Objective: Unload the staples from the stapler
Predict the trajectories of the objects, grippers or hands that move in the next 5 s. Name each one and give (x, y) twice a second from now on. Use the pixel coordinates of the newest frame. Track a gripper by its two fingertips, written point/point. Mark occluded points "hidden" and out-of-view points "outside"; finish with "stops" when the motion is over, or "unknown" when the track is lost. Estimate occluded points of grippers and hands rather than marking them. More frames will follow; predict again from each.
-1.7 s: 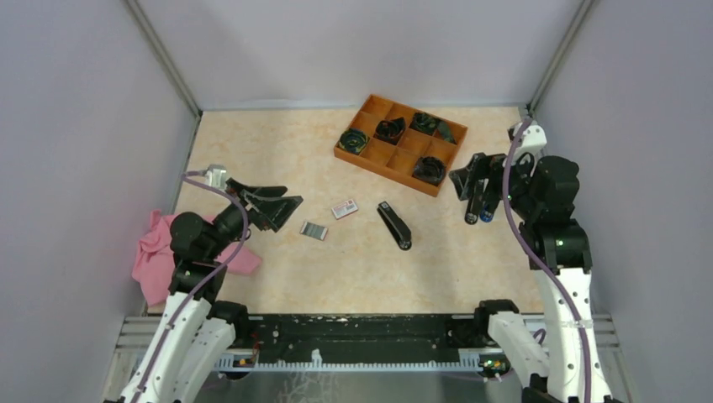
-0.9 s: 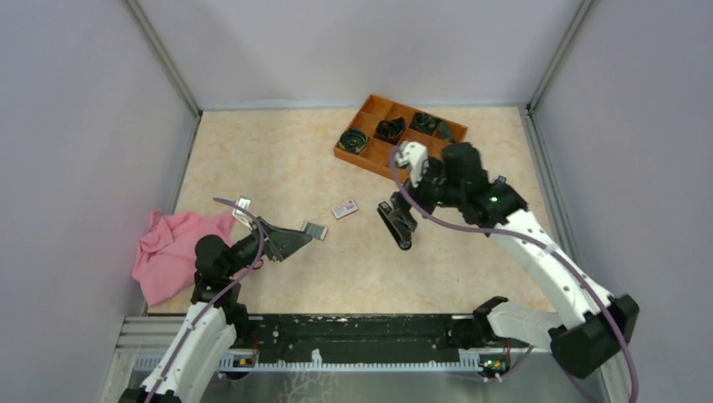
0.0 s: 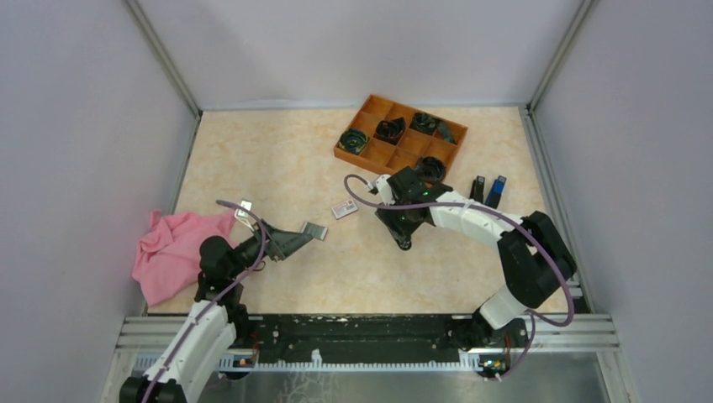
black stapler: (394, 225) (399, 211) (403, 196) (399, 196) (394, 197) (393, 198) (392, 199) (391, 204) (393, 209) (396, 211) (399, 209)
robot's left gripper: (305, 235)/(310, 235) (307, 235)/(310, 238) (339, 234)/(344, 245) (368, 213)/(373, 228) (388, 213)/(394, 226) (394, 210)/(398, 221) (398, 212)/(399, 219) (385, 219)/(386, 226) (368, 231)/(371, 241) (365, 231)/(368, 241) (393, 220)/(395, 228)
robot's right gripper: (396, 235)/(407, 224) (400, 228)/(406, 223) (414, 206)/(419, 203) (408, 209)/(411, 205) (407, 210)/(408, 206) (407, 211)/(408, 207) (407, 210)/(408, 206) (410, 215)/(411, 210) (424, 245)/(426, 238) (430, 250)/(433, 242) (413, 222)/(415, 216)

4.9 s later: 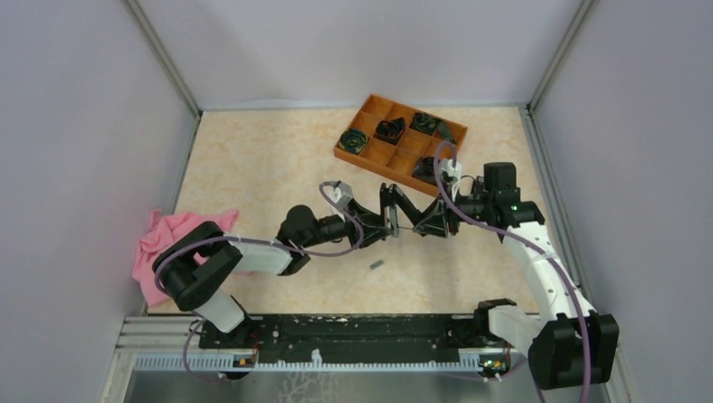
black stapler: (399, 209) (400, 206) (402, 203) (397, 196) (360, 180) (332, 170) (318, 171) (319, 176) stops
robot's left gripper: (390, 222)/(393, 231) (394, 228)/(397, 247) (354, 224)/(366, 244) (325, 229)/(345, 244) (314, 225)/(337, 239) (280, 213)/(307, 228) (258, 217)/(287, 229) (259, 216)/(288, 228) (259, 216)/(288, 228) (289, 225)/(310, 240) (333, 237)/(349, 248)
robot's right gripper: (414, 225)/(416, 219) (411, 214)/(413, 209) (414, 214)/(417, 208) (413, 211)/(416, 207) (382, 195)/(386, 189) (336, 180)/(342, 175) (323, 179)/(329, 174) (323, 182)/(329, 177) (314, 184)/(330, 171) (374, 173)/(392, 153) (449, 192)/(476, 189)

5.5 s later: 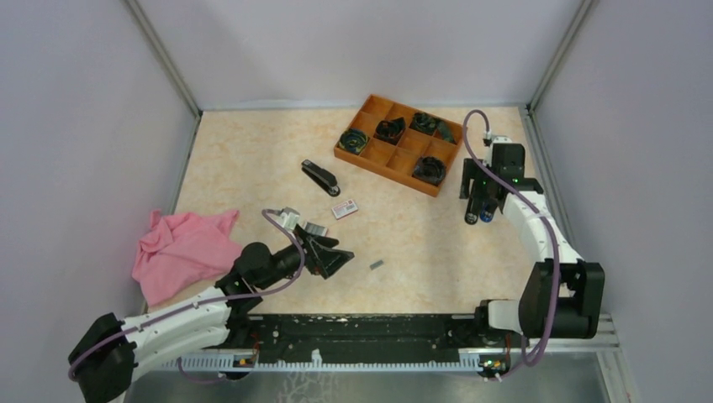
black stapler: (475, 199) (475, 199) (475, 199) (472, 199) (461, 198) (434, 192) (408, 183) (397, 177) (393, 179) (389, 191) (384, 208)
robot's left gripper: (338, 241)/(352, 252) (335, 240)/(349, 251) (333, 240)/(347, 252) (332, 239)/(346, 252) (336, 241)/(348, 253) (350, 239)/(360, 254) (375, 204)/(385, 215) (393, 190)/(400, 196) (401, 187)/(405, 191) (393, 204)/(395, 208) (365, 221)/(368, 229)
robot's right gripper: (463, 192)/(490, 194) (466, 200)/(486, 202) (468, 207)/(481, 208) (471, 206)/(481, 208) (469, 196)/(479, 197) (443, 196)/(450, 194) (419, 174)/(422, 173) (411, 177)/(412, 176) (409, 180)/(410, 179) (409, 190)/(410, 187) (411, 214)/(413, 208)

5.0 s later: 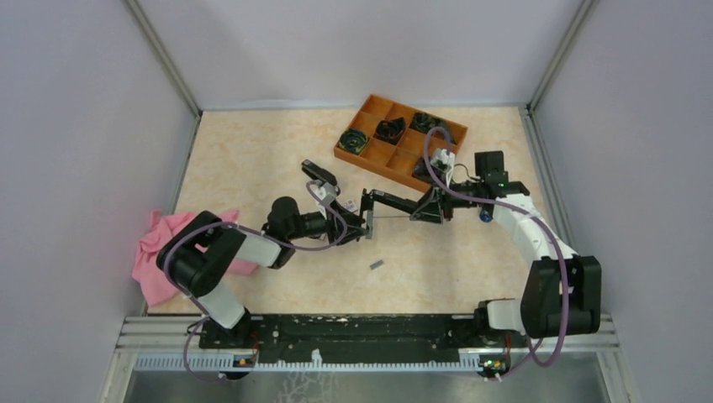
black stapler: (384, 208) (390, 217) (392, 213) (390, 186) (384, 185) (378, 184) (372, 184) (358, 179) stops
grey staple strip: hidden (362, 245) (357, 258) stops
robot's left gripper: (365, 221)/(367, 229) (357, 223)/(361, 232) (368, 221)/(372, 229) (391, 199)/(394, 206) (382, 223)/(388, 241) (333, 208)/(349, 232) (317, 229)/(333, 247) (313, 235)/(329, 250) (320, 240)/(331, 256) (327, 243)/(340, 257) (329, 244)/(343, 257)
robot's right gripper: (411, 215)/(413, 208) (421, 227)/(423, 221) (417, 227)/(420, 221) (405, 202)/(408, 197) (406, 190)/(410, 186) (403, 193)/(408, 189) (374, 182)/(380, 177) (358, 183)/(366, 176) (367, 187)/(383, 169) (471, 176)/(502, 177) (488, 200)/(509, 207)

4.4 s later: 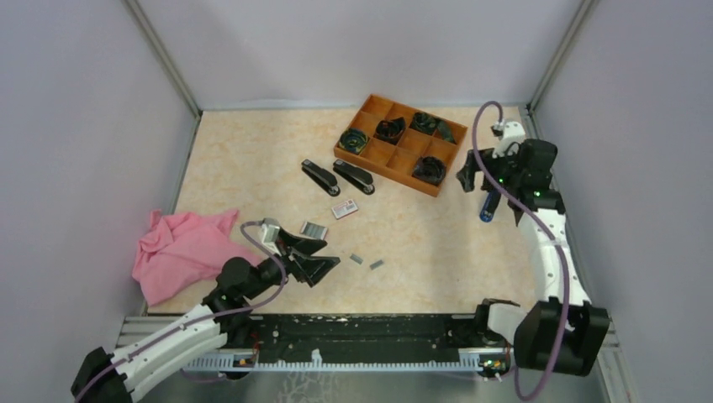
blue stapler: (492, 198) (492, 198) (492, 198) (491, 198) (484, 197) (457, 182) (422, 180) (398, 190) (392, 199) (394, 210) (396, 220)
robot's left gripper: (326, 242)/(338, 257) (328, 244)/(343, 258) (329, 243)/(343, 257) (331, 245)/(343, 259) (334, 246)/(343, 260) (343, 247)/(350, 263) (363, 227)/(370, 245) (389, 205)/(395, 219) (396, 204)/(398, 210) (377, 222)/(377, 231) (372, 222)/(374, 233)
robot's right gripper: (459, 174)/(489, 169) (487, 197)/(513, 205) (487, 205)/(496, 207) (485, 205)/(498, 207) (485, 204)/(494, 206) (473, 187)/(482, 187) (433, 197)/(437, 194) (414, 205)/(416, 201) (409, 212)/(410, 207) (415, 230)/(416, 223) (428, 242)/(430, 234)

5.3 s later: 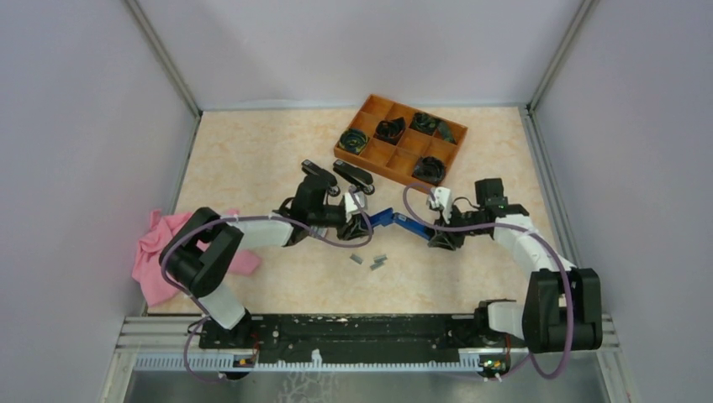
blue stapler: (397, 223) (395, 209) (396, 196) (422, 188) (449, 185) (458, 193) (467, 202) (465, 203) (465, 203) hidden hidden
robot's left gripper: (371, 220)/(372, 231) (393, 208)/(396, 218) (404, 206)/(406, 219) (385, 219)/(391, 241) (334, 227)/(349, 247) (322, 244)/(338, 260) (324, 248)/(340, 262) (329, 251)/(341, 265) (329, 250)/(347, 261) (335, 236)/(351, 243) (299, 207)/(308, 207)
robot's right gripper: (429, 242)/(432, 234) (413, 220)/(415, 214) (409, 213)/(411, 207) (422, 204)/(425, 199) (461, 202)/(469, 200) (476, 209)/(485, 208) (471, 211)/(479, 209) (462, 203)/(485, 199) (428, 206)/(440, 189) (426, 222)/(435, 202) (426, 223)/(436, 203)

